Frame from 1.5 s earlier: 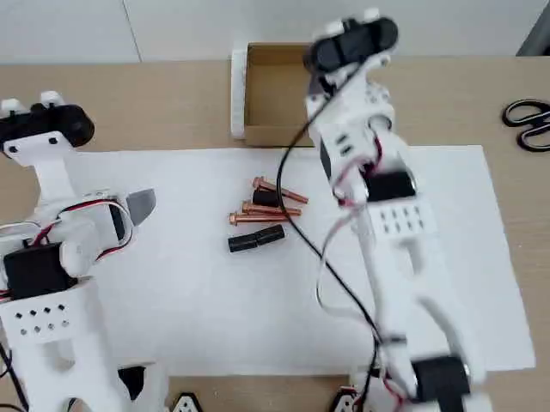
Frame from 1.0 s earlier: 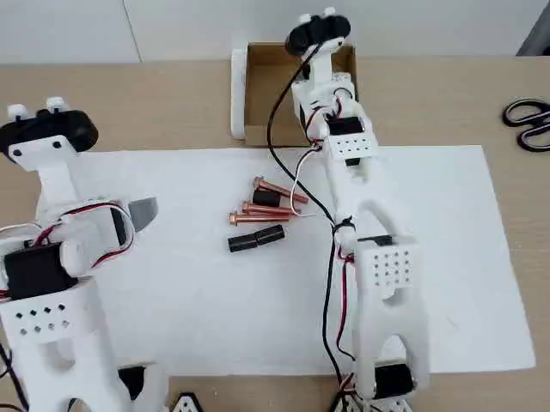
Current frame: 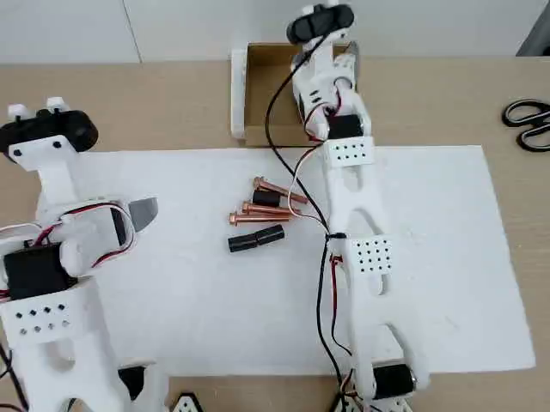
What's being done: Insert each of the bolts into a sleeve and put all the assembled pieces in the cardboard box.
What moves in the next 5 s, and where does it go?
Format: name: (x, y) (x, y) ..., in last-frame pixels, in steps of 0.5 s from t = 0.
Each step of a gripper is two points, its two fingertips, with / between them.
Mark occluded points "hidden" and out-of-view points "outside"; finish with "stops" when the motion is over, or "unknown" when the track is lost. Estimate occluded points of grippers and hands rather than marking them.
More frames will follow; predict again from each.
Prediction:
black sleeve: (270, 234) (270, 234) (270, 234) (270, 234) (270, 234) (270, 234) (270, 234) (270, 235) (270, 235) hidden (272, 281)
left gripper: (112, 202)/(156, 199) (85, 210)/(127, 201) (59, 217)/(97, 203) (59, 226)/(96, 212) (61, 230)/(98, 217) (52, 239)/(86, 224) (21, 264)/(48, 245) (3, 280)/(27, 258) stops
right gripper: (298, 60)/(354, 45) (299, 75)/(354, 58) (299, 90)/(354, 70) (290, 152)/(327, 124) (247, 236)/(257, 196) (243, 252)/(244, 216) (243, 255)/(240, 222) (243, 255)/(239, 225) (243, 255)/(239, 227) (243, 254)/(240, 237) (245, 248)/(241, 233)

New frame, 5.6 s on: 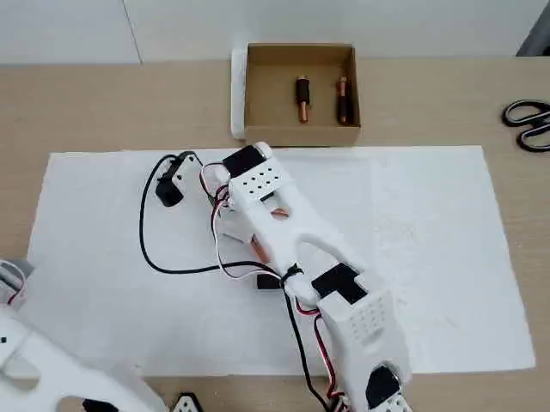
black sleeve: (248, 236) (253, 233) (259, 229) (264, 220) (269, 209) (305, 207) (351, 212) (348, 225) (347, 226) (346, 226) (351, 211)
left gripper: (5, 282)/(30, 261) (5, 282)/(30, 261) (5, 282)/(30, 261) (5, 282)/(30, 261) (5, 282)/(30, 261) (46, 258)/(78, 245) (102, 226)/(143, 224) stops
right gripper: (247, 242)/(248, 227) (251, 239)/(254, 223) (255, 235)/(260, 220) (259, 225)/(266, 211) (263, 214)/(271, 200) (298, 207)/(310, 198) (342, 207)/(359, 205) (340, 220)/(356, 217) (339, 221)/(355, 218) (338, 221)/(354, 219) (343, 206)/(359, 204)

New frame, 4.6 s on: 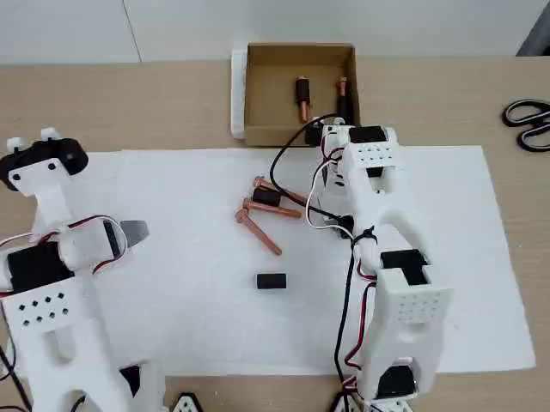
black sleeve: (345, 227) (352, 207) (358, 187) hidden hidden hidden hidden hidden hidden hidden hidden
copper bolt: (259, 232) (259, 232) (259, 232) (259, 232) (259, 232) (259, 232) (259, 232) (259, 232) (257, 233) (250, 237) (239, 236)
left gripper: (105, 225)/(146, 222) (105, 225)/(146, 222) (105, 225)/(146, 222) (145, 206)/(184, 208) (211, 198)/(245, 204) (238, 204)/(273, 204) (241, 210)/(276, 201) (239, 217)/(273, 205) (236, 222)/(262, 211) (235, 227)/(246, 220) (230, 222)/(241, 219)
right gripper: (338, 221)/(354, 219) (344, 202)/(361, 200) (350, 182)/(367, 182) (375, 180)/(393, 180) (389, 184)/(408, 184) (389, 184)/(408, 184) (388, 186)/(407, 186) (386, 189)/(405, 189) (386, 189)/(405, 189) (387, 187)/(406, 187) (393, 176)/(412, 176)

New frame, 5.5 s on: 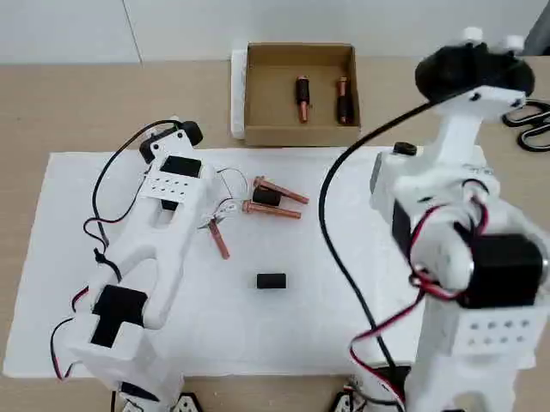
black sleeve: (405, 153) (400, 154) (400, 161) (400, 191) (394, 208) (392, 206) (376, 206) (344, 206) (313, 207) (312, 218) (312, 221)
copper bolt: (215, 230) (215, 230) (207, 223) (195, 217) (191, 201) (204, 183) (218, 173) (228, 166) (239, 159) (230, 120) (203, 122)
left gripper: (205, 219)/(215, 215) (205, 219)/(215, 215) (199, 210)/(209, 207) (186, 203)/(197, 201) (182, 187)/(192, 185) (196, 169)/(207, 167) (210, 159)/(222, 157) (222, 151)/(233, 150) (233, 143)/(245, 143) (222, 113)/(238, 113) (194, 118)/(213, 118)
right gripper: (392, 157)/(416, 160) (388, 158)/(412, 161) (387, 164)/(412, 165) (388, 188)/(412, 188) (382, 202)/(405, 201) (380, 203)/(404, 200) (363, 205)/(387, 199) (333, 205)/(355, 197) (302, 206)/(323, 196) (302, 216)/(322, 209) (302, 220)/(322, 213)

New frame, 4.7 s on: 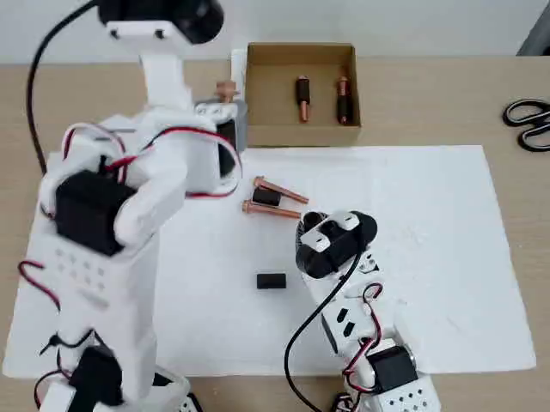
black sleeve: (312, 222) (312, 221) (312, 221) (304, 219) (303, 216) (304, 213) (304, 211) (303, 214) (303, 220) (298, 227) hidden
copper bolt: (226, 105) (187, 134) (211, 147) (225, 145) (243, 143) (264, 142) (281, 144) (284, 152) (276, 154) (275, 163) (281, 174)
left gripper: (218, 100)/(235, 101) (178, 130)/(198, 128) (202, 145)/(220, 144) (217, 143)/(235, 141) (234, 140)/(253, 139) (254, 137)/(274, 138) (271, 138)/(291, 139) (276, 147)/(294, 148) (267, 150)/(286, 151) (265, 159)/(284, 161) (272, 171)/(291, 174)
right gripper: (302, 221)/(322, 214) (302, 219)/(322, 212) (302, 219)/(322, 212) (294, 219)/(314, 210) (292, 216)/(312, 206) (292, 213)/(313, 202) (292, 211)/(313, 200) (292, 215)/(313, 203) (292, 221)/(313, 211) (287, 229)/(307, 219) (284, 232)/(303, 221)

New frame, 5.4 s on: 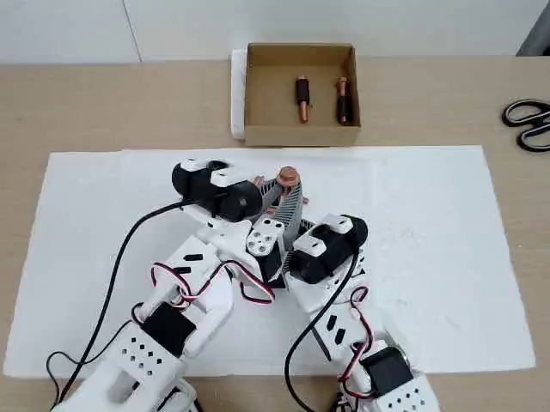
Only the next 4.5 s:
black sleeve: hidden hidden hidden hidden hidden hidden (292, 229) (302, 226) (326, 221) hidden
copper bolt: (288, 183) (288, 186) (289, 189) (288, 194) (286, 201) (285, 209) (289, 219) (302, 221) (334, 198) (365, 130)
left gripper: (278, 180)/(297, 183) (279, 183)/(298, 186) (279, 187)/(298, 190) (279, 191)/(298, 195) (277, 199)/(296, 203) (276, 208)/(296, 212) (264, 209)/(303, 220) (177, 184)/(235, 181) (39, 213)/(96, 183) (13, 264)/(52, 235)
right gripper: (284, 232)/(303, 221) (284, 232)/(303, 221) (284, 232)/(303, 221) (283, 232)/(303, 221) (283, 232)/(303, 221) (282, 232)/(302, 222) (283, 232)/(303, 222) (293, 227)/(313, 218) (322, 203)/(344, 196) (351, 137)/(376, 130)

